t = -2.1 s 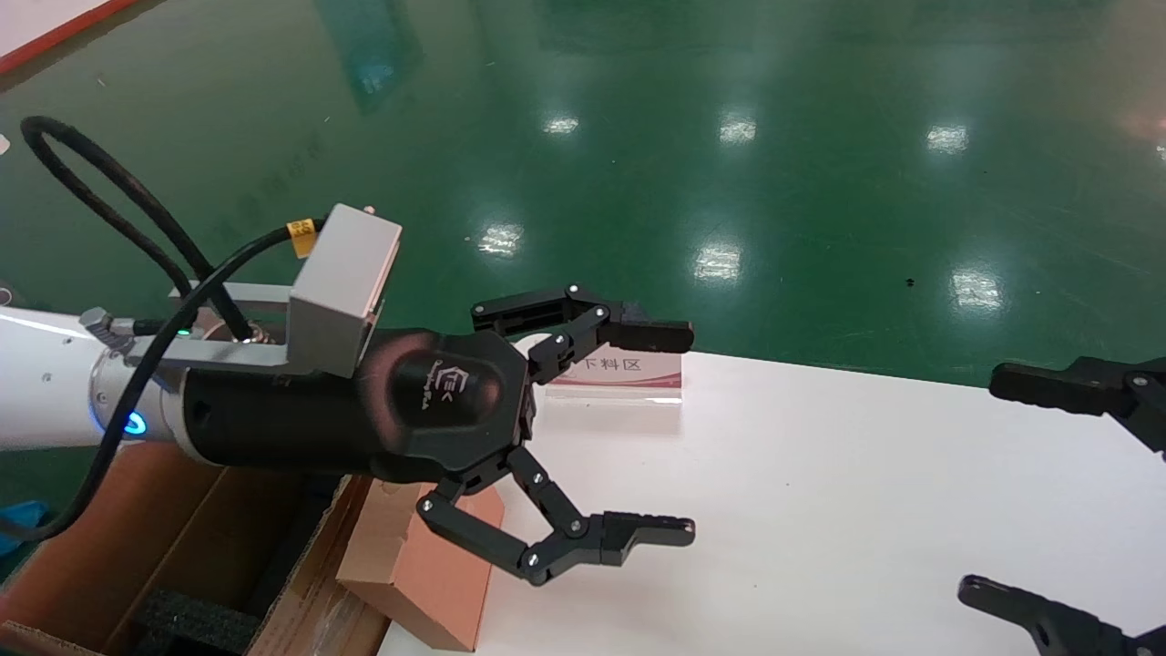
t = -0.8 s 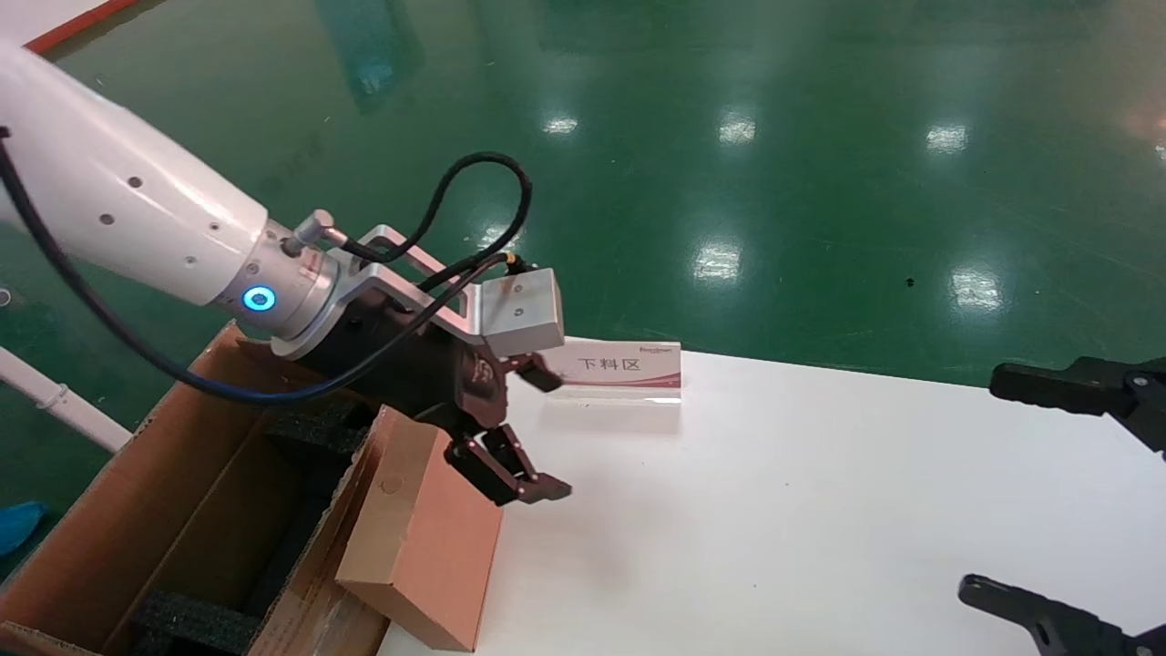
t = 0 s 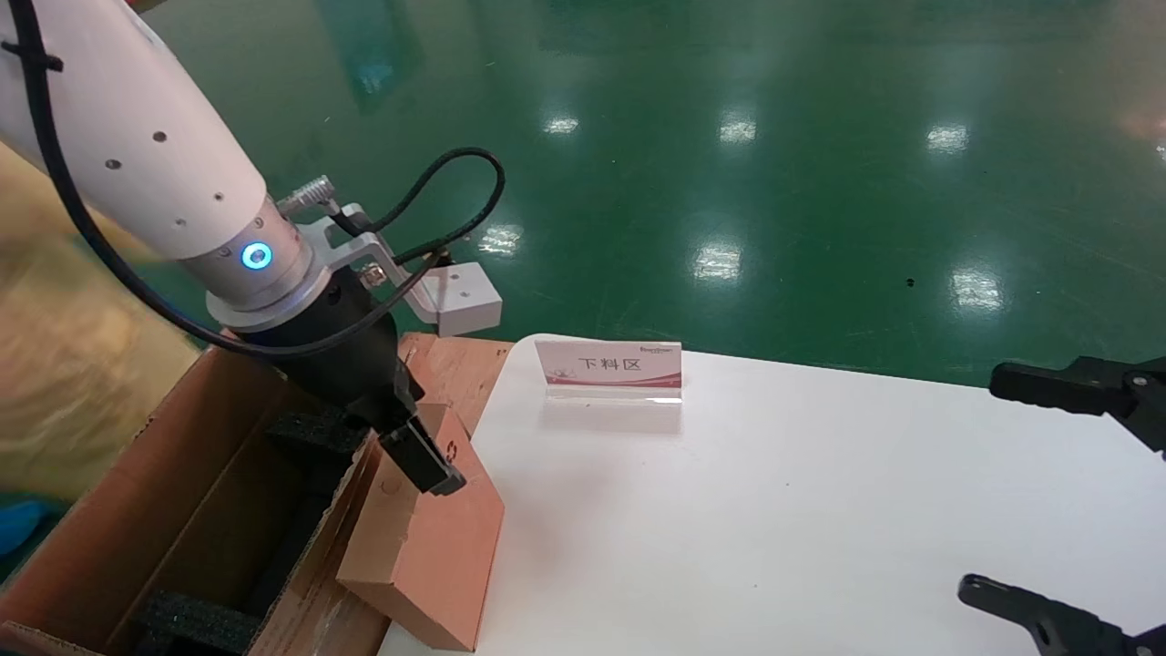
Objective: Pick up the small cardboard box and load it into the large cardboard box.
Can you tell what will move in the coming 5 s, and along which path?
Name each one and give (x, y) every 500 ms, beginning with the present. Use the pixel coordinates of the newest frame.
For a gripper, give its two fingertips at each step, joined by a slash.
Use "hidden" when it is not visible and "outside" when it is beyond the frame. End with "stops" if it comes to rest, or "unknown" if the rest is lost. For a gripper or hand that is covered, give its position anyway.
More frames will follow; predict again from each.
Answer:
small cardboard box: (423, 527) (423, 527) (423, 527) (421, 526) (419, 525) (417, 525) (413, 529) (408, 453) (399, 248) (302, 327) (204, 406)
robot's left gripper: (488, 479)/(466, 403) (451, 499)/(421, 428) (438, 516)/(406, 447) (435, 530)/(403, 463) (434, 536)/(403, 470) (434, 535)/(403, 471) (433, 530)/(408, 479) (439, 488)/(426, 463) (408, 292)/(396, 278) (262, 275)/(250, 259) (172, 378)/(159, 364)
robot's right gripper: outside/(1158, 441) outside/(1158, 441) outside/(1158, 441) outside/(1158, 441) outside/(1158, 441) outside/(1155, 443) (1123, 633)/(1127, 459) (1093, 571)/(1097, 493) (1087, 538)/(1088, 519) stops

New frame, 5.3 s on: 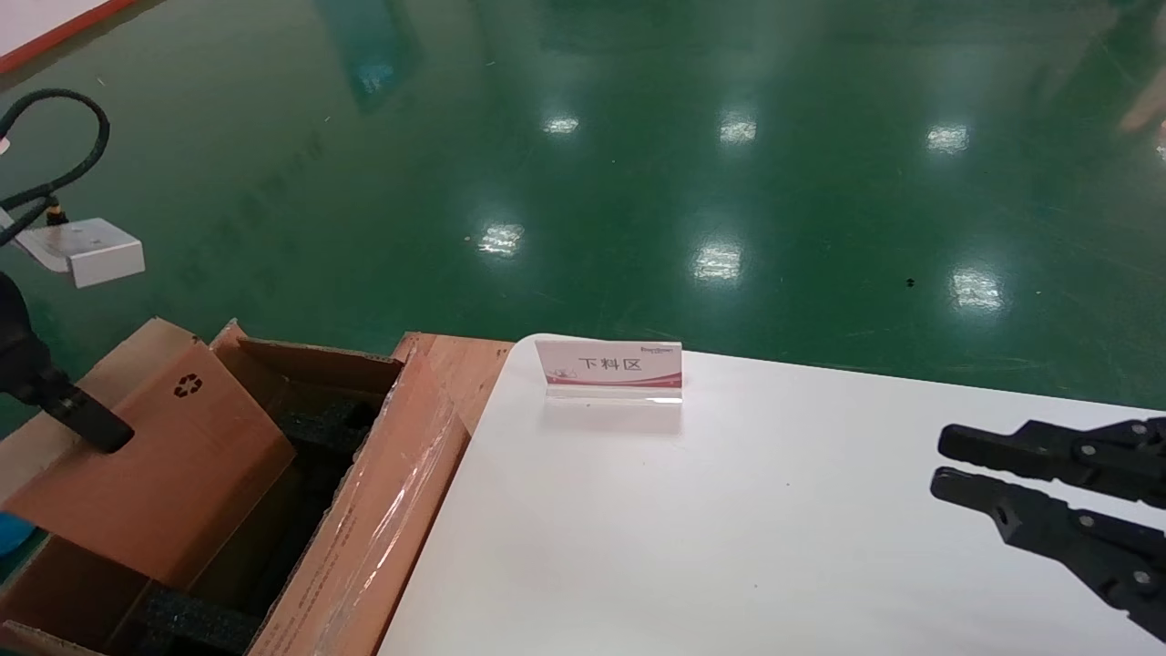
small cardboard box: (146, 454) (148, 474) (142, 479) (148, 474) (153, 470) (158, 465) (165, 471) (169, 477) (191, 494) (260, 539) (260, 539)
robot's left gripper: (159, 413)/(146, 400) (158, 443)/(145, 432) (155, 450)/(141, 440) (154, 440)/(140, 430) (162, 439)/(148, 430) (166, 434)/(153, 427) (170, 440)/(160, 434) (177, 446)/(166, 440) (180, 448)/(158, 436) (216, 429)/(175, 403) (316, 340)/(270, 300)
robot's right gripper: (1088, 539)/(1089, 518) (1094, 573)/(1098, 491) (1123, 633)/(1127, 458) outside/(1155, 443) stops

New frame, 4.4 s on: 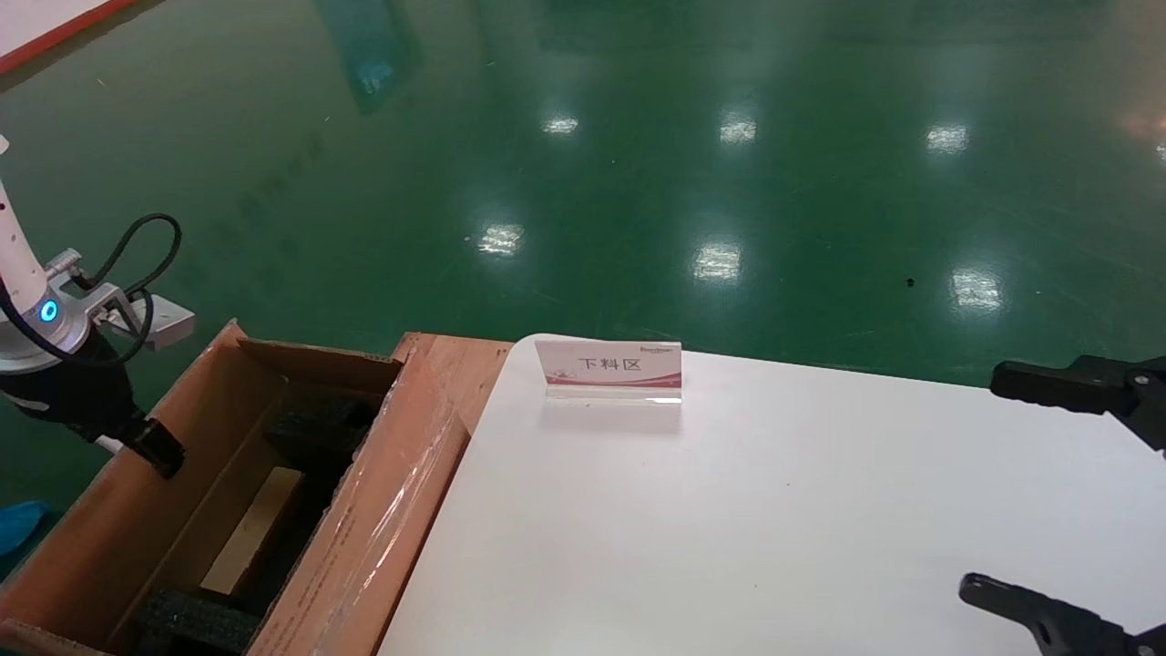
robot's left gripper: (200, 441)/(162, 418) (299, 354)/(253, 316) (410, 352)/(369, 307) (570, 439)/(542, 379) (694, 503)/(672, 413) (730, 514)/(718, 380) (676, 495)/(669, 329) stops

